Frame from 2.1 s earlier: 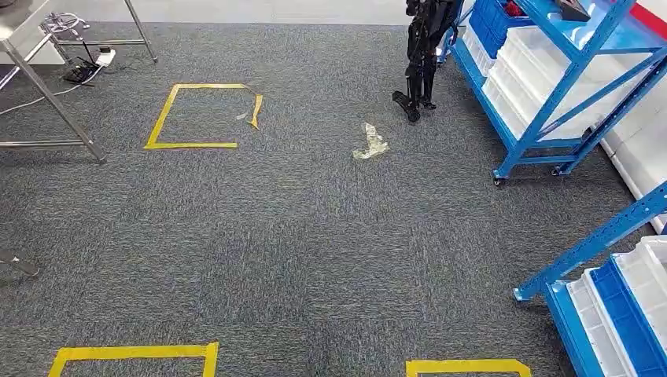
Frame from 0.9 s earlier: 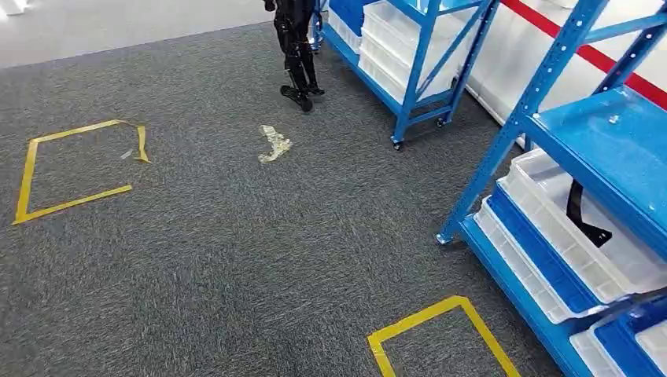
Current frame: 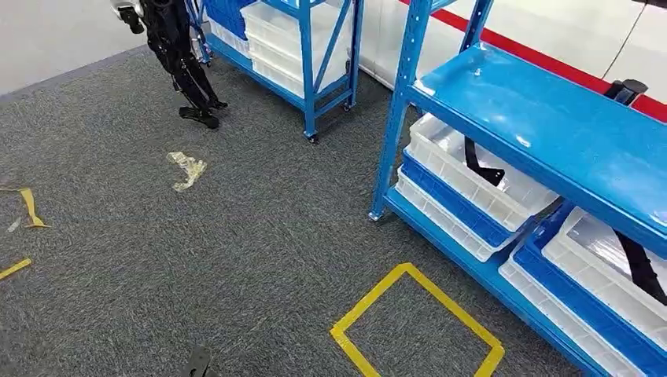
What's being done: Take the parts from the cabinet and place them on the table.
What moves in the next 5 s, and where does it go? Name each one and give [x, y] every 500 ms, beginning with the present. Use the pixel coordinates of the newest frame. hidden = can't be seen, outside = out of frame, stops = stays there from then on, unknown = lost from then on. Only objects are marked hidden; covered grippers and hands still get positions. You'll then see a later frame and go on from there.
robot's left hand: [230, 375] [245, 342] [257, 328] [259, 326] [258, 328] [257, 330] [257, 330] [256, 330] [256, 330] [255, 330] [252, 335]

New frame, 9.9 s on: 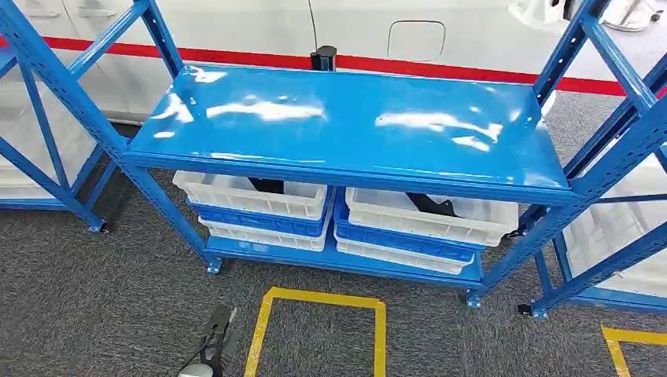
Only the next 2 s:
robot's left hand: [250, 339] [255, 349] outside outside outside

